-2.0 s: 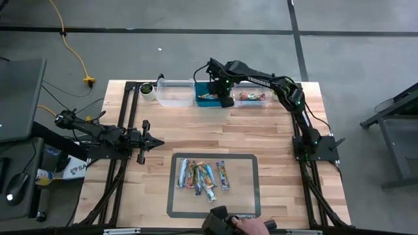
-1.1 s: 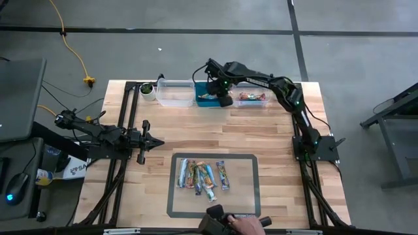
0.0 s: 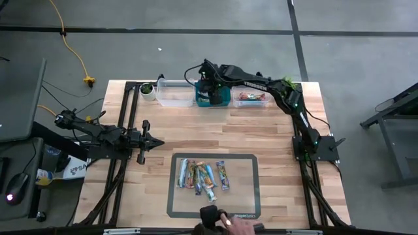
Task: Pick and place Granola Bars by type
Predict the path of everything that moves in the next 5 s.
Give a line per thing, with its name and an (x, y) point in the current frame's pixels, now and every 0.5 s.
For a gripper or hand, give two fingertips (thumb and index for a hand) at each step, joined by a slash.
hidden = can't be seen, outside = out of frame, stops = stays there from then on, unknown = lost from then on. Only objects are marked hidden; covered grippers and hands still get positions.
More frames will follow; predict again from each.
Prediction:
orange granola bar: (205, 175) (205, 175) (205, 175) hidden (205, 175) (205, 175) (205, 175) (205, 175) (204, 175) (202, 173) (193, 162)
robot's right gripper: (208, 91)/(207, 85) (197, 115)/(199, 109) (199, 164)/(201, 156) (214, 189)/(218, 182) (201, 178)/(207, 173) (201, 175)/(209, 168) (199, 178)/(207, 171) (201, 179)/(207, 174) (203, 179)/(205, 176) (201, 180)/(203, 178) (191, 163)/(193, 161)

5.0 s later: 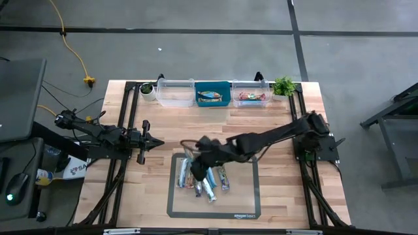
orange granola bar: (193, 162) (199, 127) (206, 91) (212, 56) (211, 73) (209, 87) (210, 93) stops
human hand: outside outside outside (244, 222)/(240, 213) (241, 213)/(234, 202) (236, 220)/(229, 211) (238, 224)/(232, 216) (238, 223)/(231, 216) (238, 225)/(231, 216) (238, 233)/(231, 225) outside
robot's right gripper: (191, 163)/(193, 161) (192, 116)/(194, 114) (197, 79)/(199, 77) (211, 60)/(212, 58) (214, 75)/(214, 73) (214, 90)/(213, 88) (219, 96)/(218, 94) (218, 96)/(217, 94) (217, 96)/(216, 92) (212, 95)/(211, 89) (208, 110)/(209, 104)

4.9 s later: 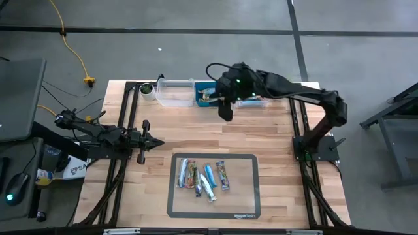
robot's right gripper: (208, 104)/(209, 99) (208, 143)/(209, 137) (210, 173)/(215, 166) (217, 168)/(227, 163) (217, 177)/(227, 171) (218, 178)/(227, 173) (219, 176)/(228, 171) (220, 176)/(227, 172) (221, 176)/(226, 173) (220, 176)/(223, 174) (218, 176)/(220, 176)

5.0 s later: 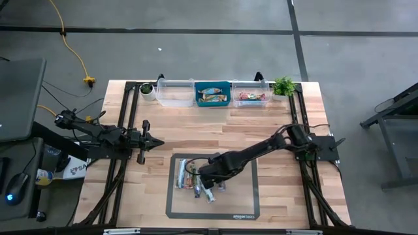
dark blue and clear granola bar: (219, 177) (197, 164) (170, 131) (172, 97) (178, 79) (180, 63) (171, 62) (174, 75) (175, 78) (176, 77) (179, 78)
robot's right gripper: (218, 176)/(220, 176) (194, 164)/(195, 164) (168, 133)/(169, 132) (170, 96)/(171, 95) (177, 72)/(177, 71) (180, 65)/(180, 64) (169, 61)/(169, 60) (172, 76)/(172, 75) (173, 78)/(173, 78) (173, 78)/(174, 76) (177, 80)/(178, 78)

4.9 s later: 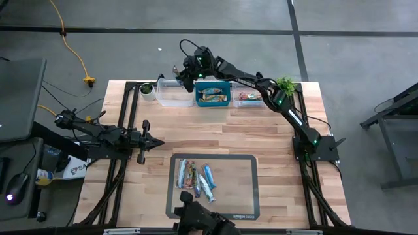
dark blue and clear granola bar: (178, 76) (184, 86) (185, 89) (184, 92) (176, 99) stops
robot's right gripper: (176, 78)/(176, 76) (183, 88)/(183, 86) (184, 89)/(184, 87) (185, 91)/(185, 88) (184, 88)/(184, 84) (181, 76)/(182, 71) (184, 116)/(184, 112) (202, 171)/(204, 166) (210, 174)/(215, 171) (206, 171)/(212, 166) (204, 169)/(212, 163)

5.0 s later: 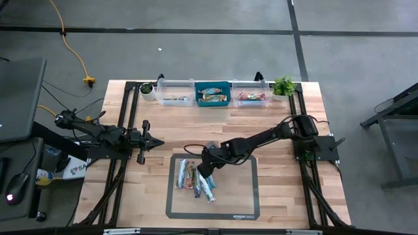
light blue granola bar: (209, 176) (209, 176) (209, 176) (209, 176) (209, 176) (209, 176) (207, 175) (202, 169) (196, 157) (195, 150) (196, 151)
robot's right gripper: (204, 169)/(212, 163) (202, 170)/(210, 164) (201, 170)/(209, 165) (202, 168)/(207, 165) (203, 166)/(206, 164) (204, 168)/(205, 168) (201, 169)/(201, 169) (194, 163)/(194, 163) (188, 151)/(189, 151) (191, 142)/(191, 142) (191, 148)/(195, 146)

